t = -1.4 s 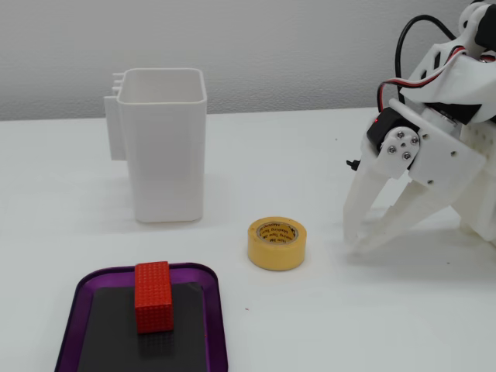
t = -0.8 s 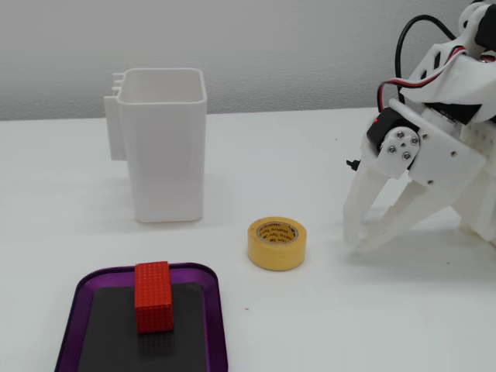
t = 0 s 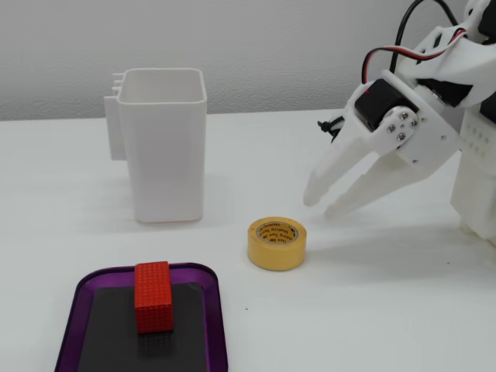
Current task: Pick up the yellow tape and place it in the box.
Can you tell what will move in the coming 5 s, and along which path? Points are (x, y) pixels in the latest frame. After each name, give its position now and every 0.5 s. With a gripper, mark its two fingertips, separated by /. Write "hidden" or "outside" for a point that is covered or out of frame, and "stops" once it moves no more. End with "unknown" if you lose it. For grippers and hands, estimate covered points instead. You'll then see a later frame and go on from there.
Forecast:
yellow tape roll: (277, 243) (277, 243) (277, 243) (286, 245) (298, 221) (269, 211) (202, 282) (147, 341) (141, 350) (138, 353) (138, 353)
gripper: (345, 162)/(342, 155) (326, 158)/(318, 145) (318, 188)/(310, 174) (323, 206)/(314, 193) (329, 213)/(329, 212) (306, 193)/(306, 193) (213, 300)/(212, 299) (196, 311)/(195, 310) (201, 257)/(190, 242) (264, 31)/(249, 26) (351, 84)/(338, 76)

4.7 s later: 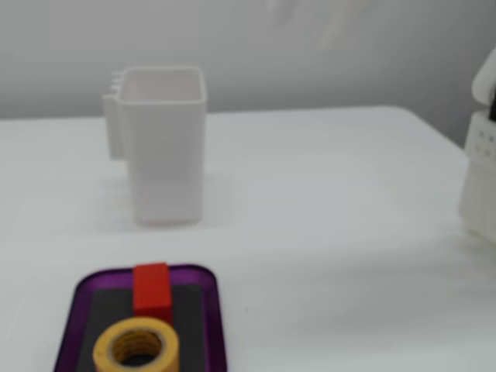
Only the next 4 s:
gripper: (308, 35)/(293, 30) (368, 118)/(355, 109) (374, 185)/(362, 173) (375, 225)/(365, 214) (376, 223)/(376, 222) stops

